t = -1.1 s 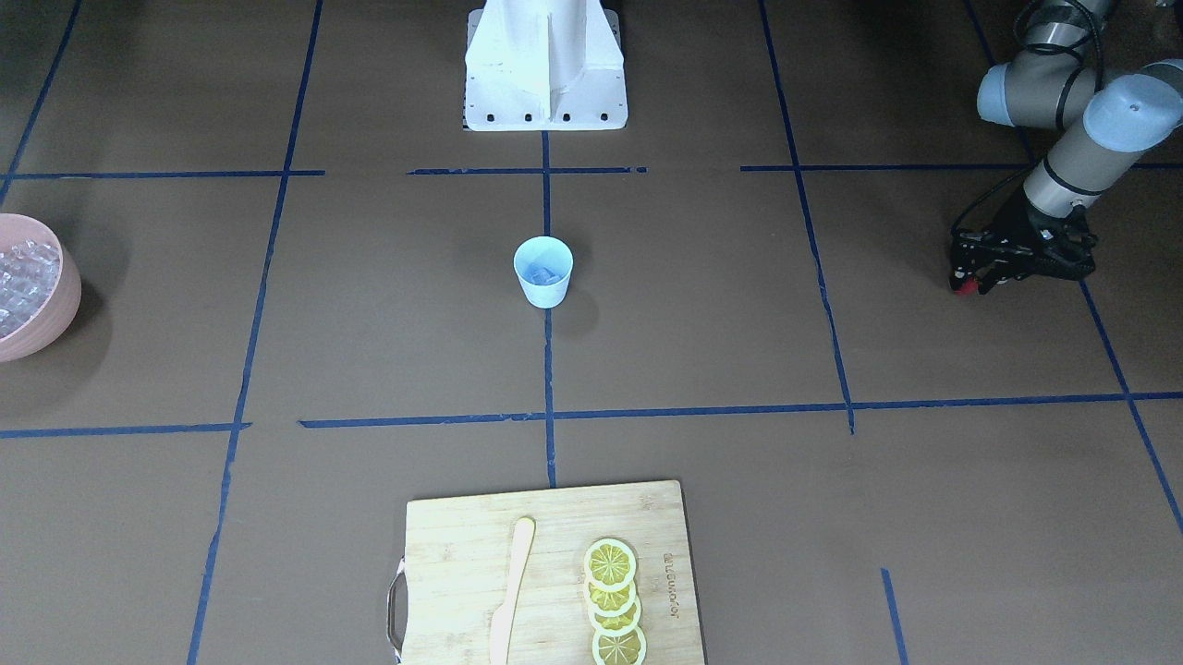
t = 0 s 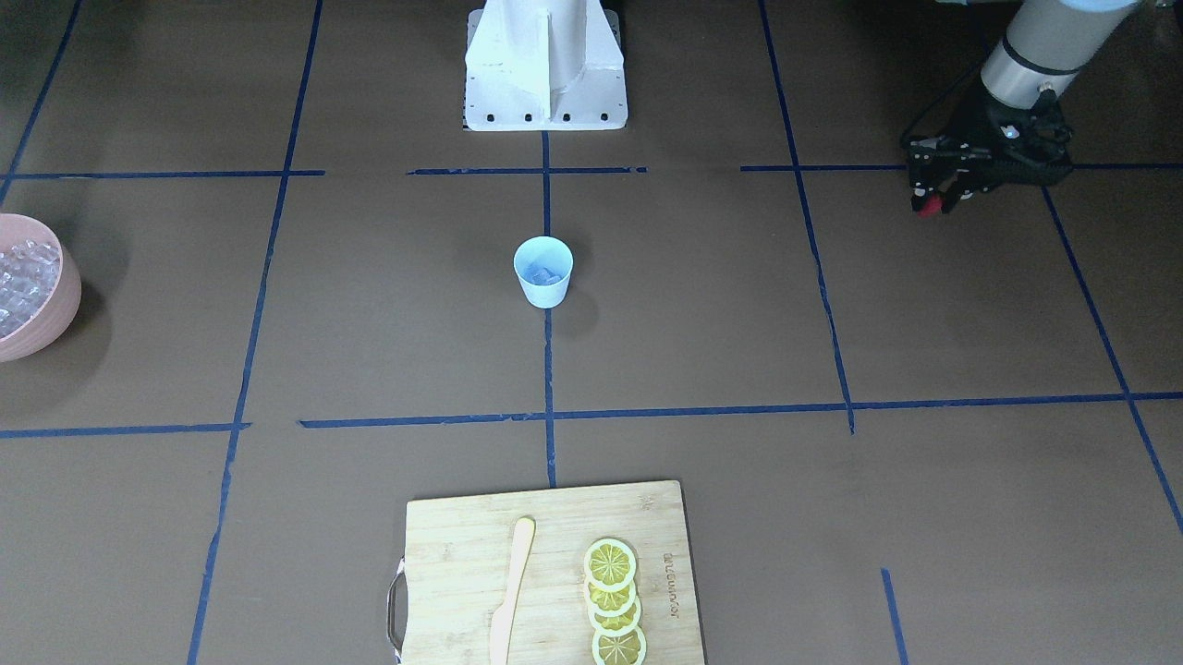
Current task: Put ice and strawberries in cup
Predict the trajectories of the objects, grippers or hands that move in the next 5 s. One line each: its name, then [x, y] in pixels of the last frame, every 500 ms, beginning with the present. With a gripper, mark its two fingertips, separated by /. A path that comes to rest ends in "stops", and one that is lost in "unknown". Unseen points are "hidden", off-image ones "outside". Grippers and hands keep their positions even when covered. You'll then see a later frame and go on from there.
red strawberry: [932, 205] [831, 180] [734, 174] [645, 208] [556, 241] [540, 259] [541, 273] [542, 283] stops
robot's left gripper: [942, 212]/[918, 211] [855, 171]/[829, 170] [698, 191]/[674, 195] [581, 239]/[557, 245] [556, 250]/[532, 256] [577, 237]/[512, 252] [677, 229]/[609, 230] [915, 233]/[840, 218] [1154, 252]/[1074, 229] outside outside

